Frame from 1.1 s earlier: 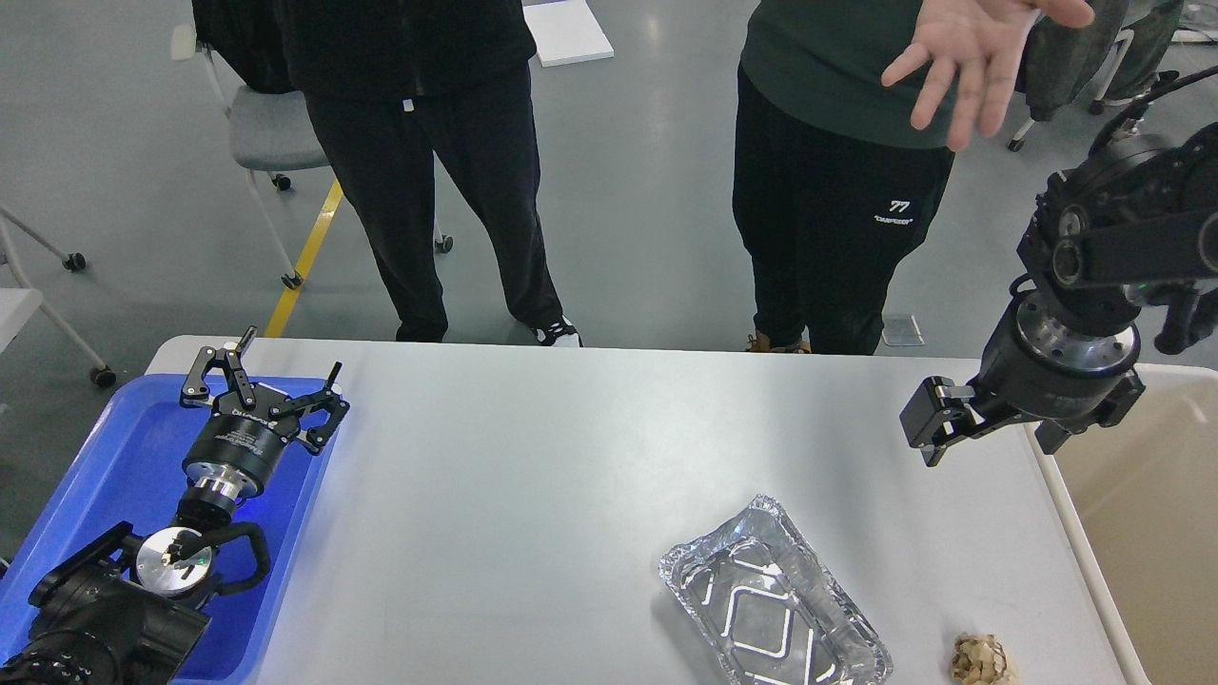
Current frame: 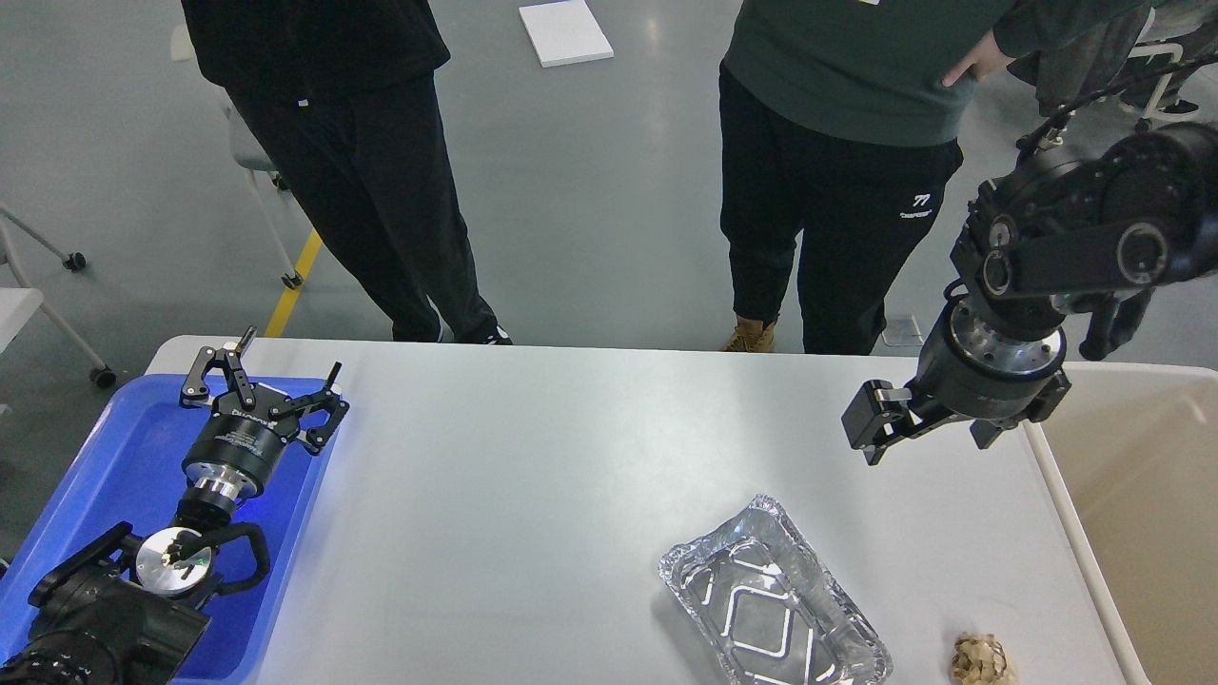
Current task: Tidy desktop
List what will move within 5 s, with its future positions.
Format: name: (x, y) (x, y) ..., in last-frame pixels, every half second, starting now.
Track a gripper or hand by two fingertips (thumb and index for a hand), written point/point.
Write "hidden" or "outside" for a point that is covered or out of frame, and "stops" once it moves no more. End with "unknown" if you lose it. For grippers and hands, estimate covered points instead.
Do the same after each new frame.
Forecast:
aluminum foil tray: (773, 603) (773, 603) (773, 603) (773, 603) (774, 603) (791, 599) (804, 589) (855, 531) (956, 448) (1103, 338) (1198, 300)
human hand: (1003, 59)/(944, 84) (995, 46)/(940, 75) (992, 36)/(942, 71) (987, 33)/(942, 70) (951, 61)/(932, 83) (857, 98)/(872, 126) (913, 42)/(906, 79) (990, 25)/(944, 68) (991, 25)/(946, 66) (985, 22)/(943, 62) (980, 17)/(938, 57)
robot's right gripper: (857, 450)/(955, 437) (785, 500)/(870, 488) (756, 545)/(833, 533) (773, 590)/(846, 575) (793, 591)/(837, 580) (816, 584)/(816, 584) (822, 579)/(822, 579) (870, 515)/(870, 515) (968, 425)/(968, 425) (1166, 302)/(1166, 302) outside

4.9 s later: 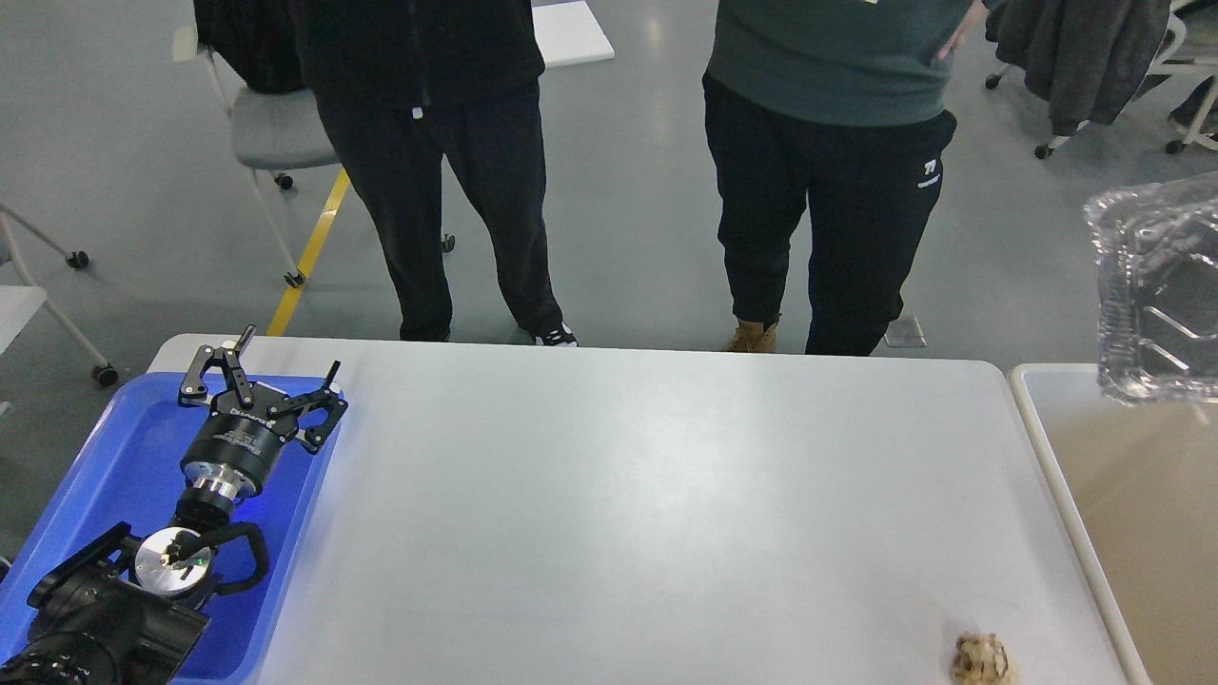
aluminum foil tray: (1195, 291) (1214, 358) (1205, 462) (1170, 519) hidden hidden hidden hidden hidden hidden hidden
robot's right gripper: outside outside outside (1194, 464)/outside (1216, 425)/outside (1180, 385)/outside (1178, 341)/outside (1121, 250)/(1197, 298) (984, 267)/(1071, 280) (882, 361)/(973, 347) (891, 429)/(987, 404)

